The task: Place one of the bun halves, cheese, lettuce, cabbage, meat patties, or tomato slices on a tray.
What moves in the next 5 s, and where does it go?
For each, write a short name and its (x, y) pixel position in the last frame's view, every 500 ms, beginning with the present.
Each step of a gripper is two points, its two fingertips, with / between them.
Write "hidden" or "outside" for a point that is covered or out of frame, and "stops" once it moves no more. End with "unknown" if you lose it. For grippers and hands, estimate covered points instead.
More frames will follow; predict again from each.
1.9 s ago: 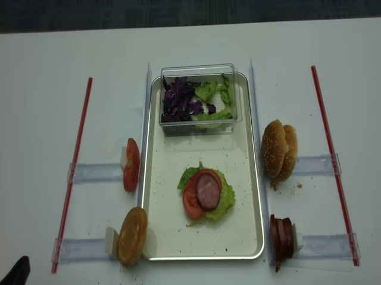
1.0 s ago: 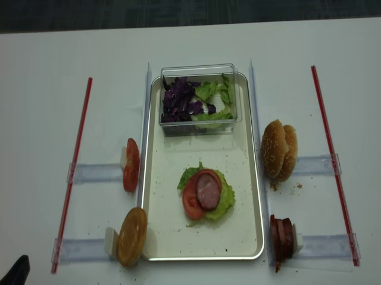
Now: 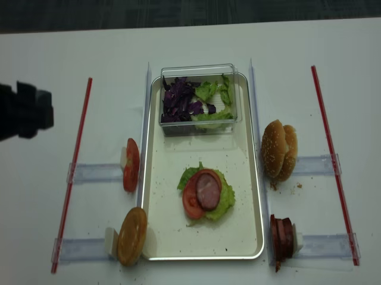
robot's left gripper: outside/(20, 101) (23, 43)/(52, 43) (54, 60)/(79, 60) (77, 81)/(98, 79) (77, 69)/(98, 67) (109, 70)/(131, 71) (149, 76)/(170, 81) (171, 82)/(193, 89) (176, 83)/(197, 90) (177, 90)/(198, 96) (182, 91)/(200, 97)

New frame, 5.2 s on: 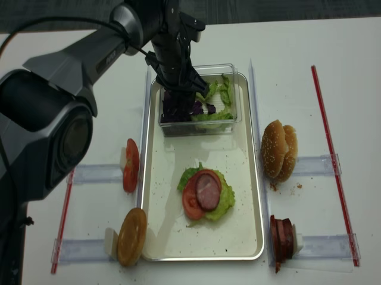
clump of purple cabbage: (181, 95) (181, 95) (181, 95) (180, 97) (179, 98) (179, 92) (179, 85) (182, 75) (182, 72) (186, 58) (210, 64)
robot's left gripper: (183, 89)/(201, 95) (185, 92)/(200, 97) (186, 92)/(199, 96) (188, 93)/(197, 96) (191, 94)/(194, 95) (191, 93)/(193, 94) (194, 74)/(196, 75) (197, 64)/(198, 64) (196, 63)/(198, 64) (205, 45)/(207, 45) (241, 53)/(243, 53)

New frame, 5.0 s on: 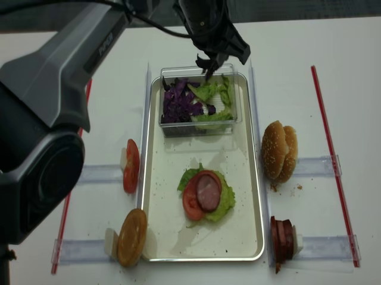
clump of purple cabbage: (210, 64) (202, 96) (197, 127) (197, 165) (197, 191) (197, 190) (197, 188) (197, 184) (198, 179) stops
robot's left gripper: (241, 53)/(243, 53) (232, 83)/(234, 85) (222, 108)/(224, 109) (236, 170)/(237, 171) (227, 177)/(229, 178) (225, 177)/(227, 179) (229, 182)/(230, 183) (225, 171)/(227, 172) stops

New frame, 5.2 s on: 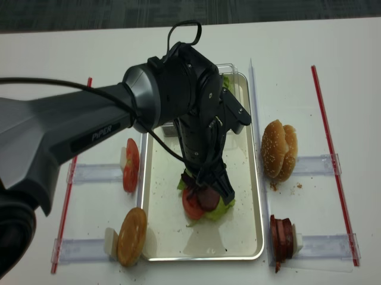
clump of purple cabbage: (198, 180) (199, 187) (200, 188) (202, 187) stops
robot's left gripper: (226, 172)/(228, 174) (225, 177)/(230, 182) (223, 178)/(232, 187) (215, 173)/(226, 185) (212, 171)/(227, 188) (212, 171)/(231, 192) (217, 160)/(238, 182) (228, 141)/(250, 163) (228, 141)/(249, 163) (222, 137)/(243, 159) (174, 106)/(197, 123)

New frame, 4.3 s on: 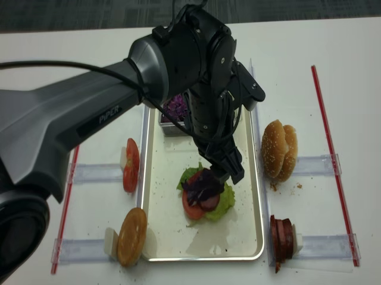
robot's left gripper: (228, 141)/(249, 163) (201, 123)/(223, 143) (139, 93)/(162, 107) (75, 85)/(101, 92) (44, 84)/(71, 90) (42, 84)/(69, 90) (48, 85)/(74, 90) (51, 84)/(78, 88) (39, 74)/(66, 75) (37, 95)/(64, 97) (18, 112)/(48, 115)

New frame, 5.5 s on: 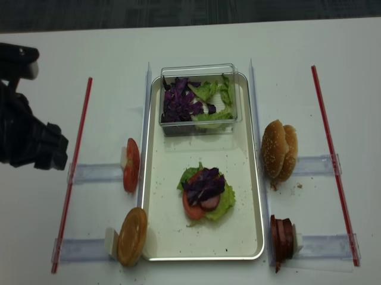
robot's left gripper: (4, 158)/(38, 161) outside/(20, 188) outside/(11, 238) outside/(11, 263) outside/(11, 263) outside/(7, 261) stops

